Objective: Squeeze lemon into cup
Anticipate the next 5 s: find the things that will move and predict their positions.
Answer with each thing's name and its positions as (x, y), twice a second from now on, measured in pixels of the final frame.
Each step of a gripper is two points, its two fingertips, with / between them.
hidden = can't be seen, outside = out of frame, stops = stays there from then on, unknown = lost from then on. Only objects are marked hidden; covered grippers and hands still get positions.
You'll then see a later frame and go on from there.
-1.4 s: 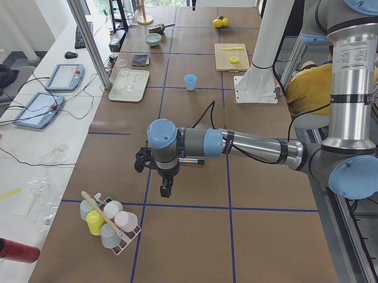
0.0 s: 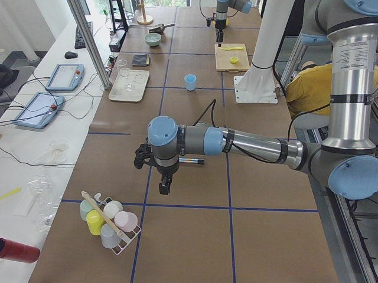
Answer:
lemon slice: (234, 59) (234, 59) (234, 59) (234, 59) (234, 59) (234, 59) (234, 59) (233, 58) (229, 56) (224, 54) (213, 58)
robot's right gripper: (219, 47)/(218, 42) (231, 56)/(229, 50) (234, 62)/(231, 55) (235, 63)/(232, 56) (235, 63)/(233, 57) (235, 63)/(233, 58) (235, 63)/(233, 58) (234, 60)/(233, 57) (231, 56)/(230, 54) (224, 53)/(224, 51) (213, 57)/(213, 56)

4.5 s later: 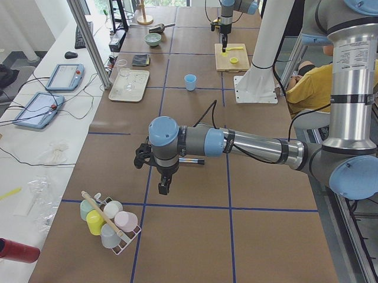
lemon slice: (224, 54) (213, 58) (200, 65) (192, 71) (191, 75) hidden hidden hidden hidden hidden hidden
robot's left gripper: (166, 191)/(173, 171) (167, 191)/(173, 171) (167, 191)/(173, 171) (168, 189)/(174, 169) (168, 189)/(174, 168) (168, 188)/(174, 167) (167, 180)/(174, 161) (169, 174)/(176, 158) (171, 174)/(176, 159) (174, 169)/(177, 154) (178, 167)/(180, 153)
robot's right gripper: (224, 53)/(224, 51) (213, 57)/(213, 56) (197, 63)/(198, 62) (190, 72)/(191, 70) (190, 75)/(191, 73) (190, 76)/(193, 72) (193, 65)/(196, 61) (193, 56)/(196, 52) (194, 56)/(196, 52) (194, 55)/(197, 51) (194, 53)/(197, 49)

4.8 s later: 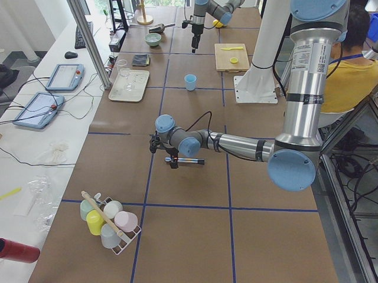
steel muddler with black tip: (185, 160) (183, 159) (182, 157) (180, 142) (179, 113) (181, 86) (182, 64) (184, 61) (185, 61) stops
robot's left gripper: (176, 167)/(179, 153) (179, 167)/(181, 154) (178, 164)/(179, 159) (173, 149)/(175, 144) (173, 112)/(175, 109) (174, 81)/(176, 78) (177, 64)/(179, 60) (177, 54)/(180, 51) (181, 58)/(183, 55) (181, 60)/(184, 57) (180, 62)/(183, 59)
robot's right gripper: (194, 54)/(197, 50) (194, 53)/(197, 49) (194, 53)/(197, 49) (195, 52)/(197, 48) (196, 50)/(198, 46) (195, 46)/(198, 42) (192, 39)/(195, 36) (191, 35)/(194, 31) (191, 32)/(194, 28) (193, 29)/(195, 25) (193, 29)/(196, 25)

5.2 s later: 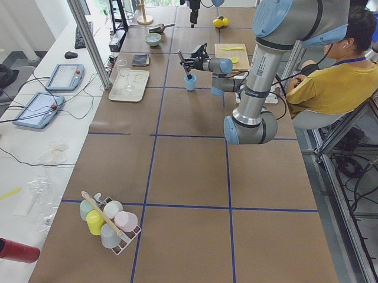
steel muddler with black tip: (185, 65) (186, 69) (186, 69) (188, 60) (189, 52) (188, 55) (187, 73) (184, 93) (184, 115) (188, 141) (188, 149)
robot's left gripper: (180, 63)/(183, 61) (182, 70)/(184, 67) (182, 71)/(185, 68) (184, 60)/(186, 58) (185, 49)/(187, 47) (184, 53)/(187, 51) (183, 71)/(186, 69) (179, 92)/(181, 89) (178, 120)/(180, 116) (183, 145)/(184, 141) (183, 154)/(184, 150)

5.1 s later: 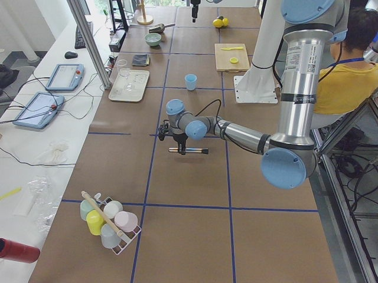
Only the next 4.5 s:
robot's left gripper: (183, 154)/(184, 150) (182, 158)/(183, 153) (182, 158)/(182, 154) (181, 159)/(182, 149) (165, 157)/(171, 143) (153, 182)/(161, 165) (161, 205)/(168, 184) (172, 213)/(177, 191) stops
robot's right gripper: (195, 23)/(196, 19) (195, 23)/(196, 19) (195, 23)/(196, 19) (195, 23)/(196, 19) (193, 19)/(194, 15) (191, 14)/(192, 10) (194, 10)/(194, 6) stops

